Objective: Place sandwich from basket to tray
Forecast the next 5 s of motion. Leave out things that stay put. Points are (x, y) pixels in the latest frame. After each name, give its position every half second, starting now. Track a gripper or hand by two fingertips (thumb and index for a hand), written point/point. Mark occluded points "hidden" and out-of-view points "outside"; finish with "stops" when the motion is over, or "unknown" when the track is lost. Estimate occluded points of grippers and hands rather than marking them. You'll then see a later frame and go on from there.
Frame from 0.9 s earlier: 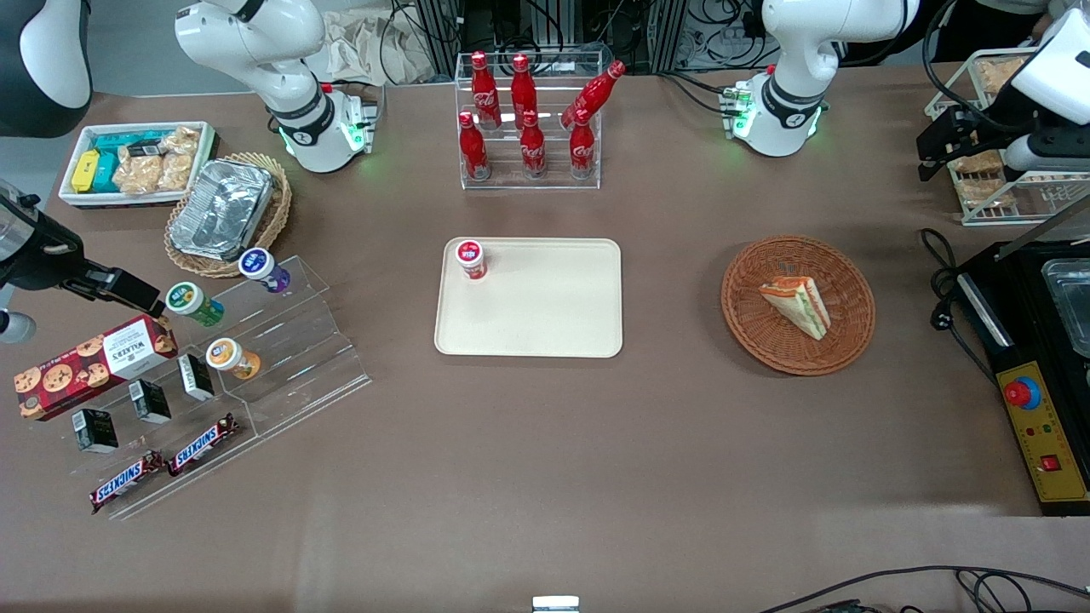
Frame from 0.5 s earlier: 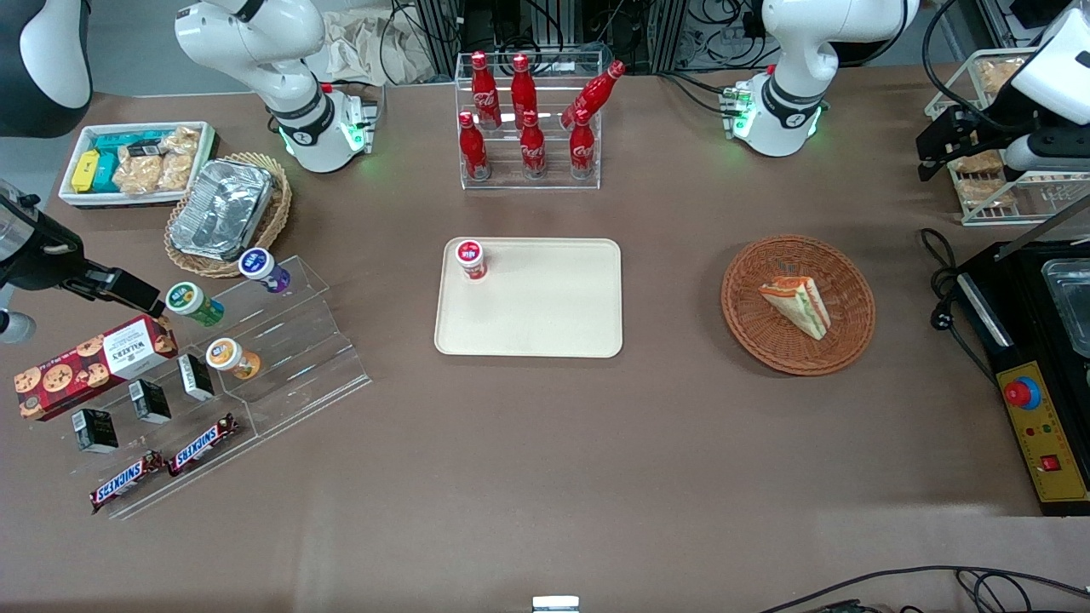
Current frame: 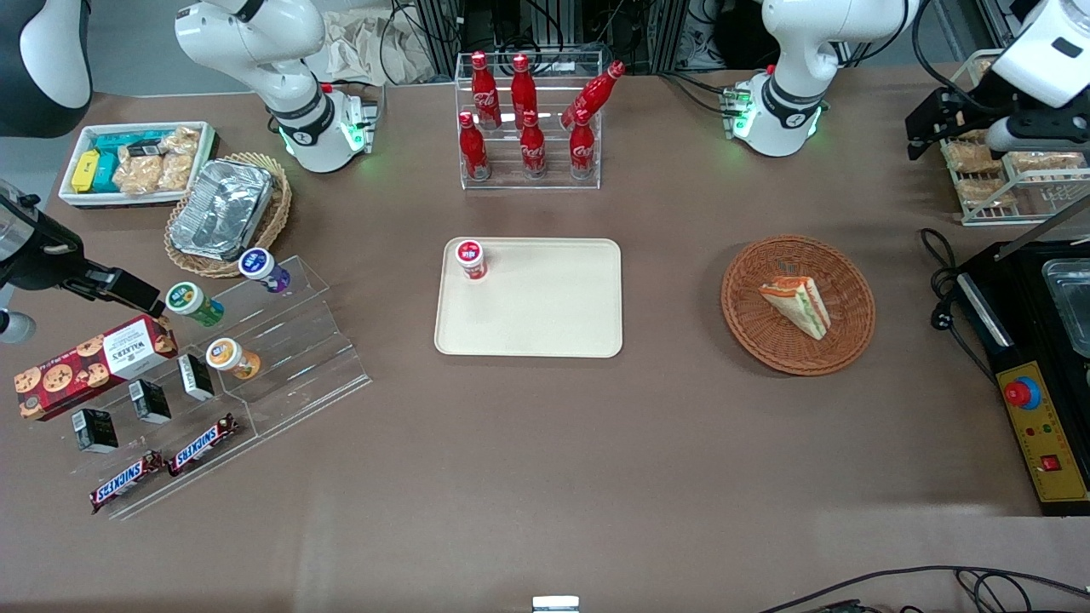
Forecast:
wrapped triangular sandwich: (797, 305) (797, 305) (797, 305) (797, 305) (797, 305) (797, 305) (797, 305) (808, 284) (818, 264) (804, 251) (771, 244)
hand on the left: outside outside outside (517, 11)/(514, 20) (513, 31)/(508, 41) (506, 31)/(501, 41) (502, 31)/(497, 41) (504, 26)/(499, 37) stops
hand on the right: outside (708, 32)/(712, 41) (658, 22)/(664, 31) (625, 32)/(632, 43) (627, 37)/(634, 49) (608, 12)/(613, 20) outside outside outside outside outside
gripper: (910, 154)/(982, 155) (874, 192)/(933, 174) (840, 242)/(886, 219) (813, 279)/(847, 252) (805, 297)/(834, 267) (792, 309)/(818, 280) (786, 310)/(812, 281) (791, 305)/(801, 294) (810, 277)/(818, 267) (811, 235)/(820, 227) (757, 224)/(767, 217)

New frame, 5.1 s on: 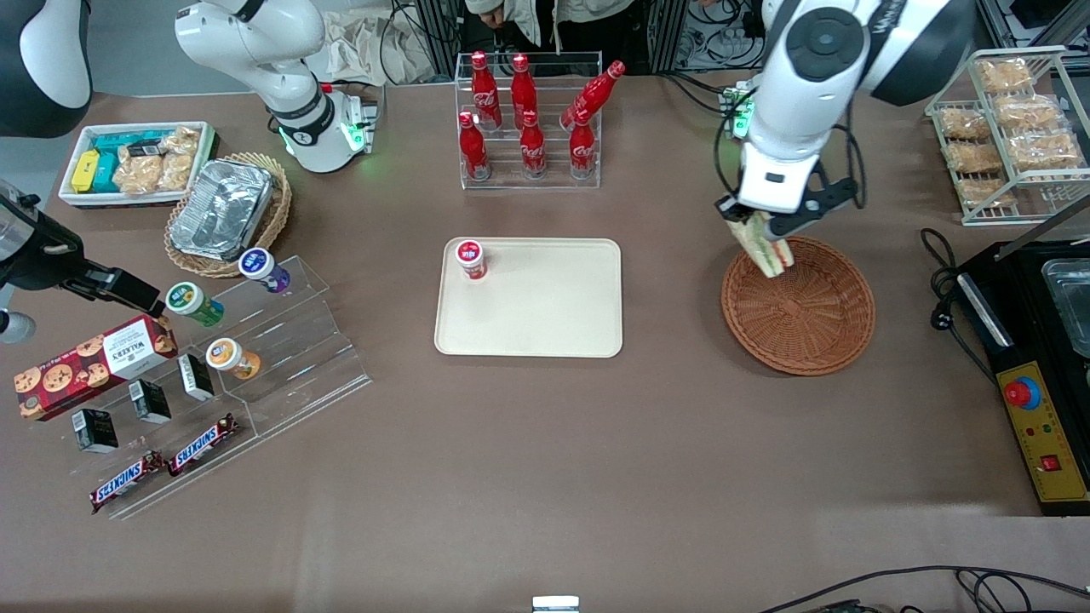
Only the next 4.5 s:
wrapped triangular sandwich: (761, 242) (698, 259) (634, 276) (597, 289) (597, 295) stops
hand on the left: (502, 19)/(497, 29) (508, 19)/(503, 28) (514, 19)/(509, 28) (518, 19)/(513, 27) outside outside outside outside outside (599, 5)/(593, 14)
gripper: (742, 223)/(753, 217) (661, 238)/(673, 236) (611, 251)/(622, 251) (585, 265)/(595, 266) (589, 276)/(599, 277) (588, 276)/(602, 278) (578, 276)/(621, 279) (616, 275)/(666, 274) (722, 288)/(782, 283) (847, 287)/(918, 285)

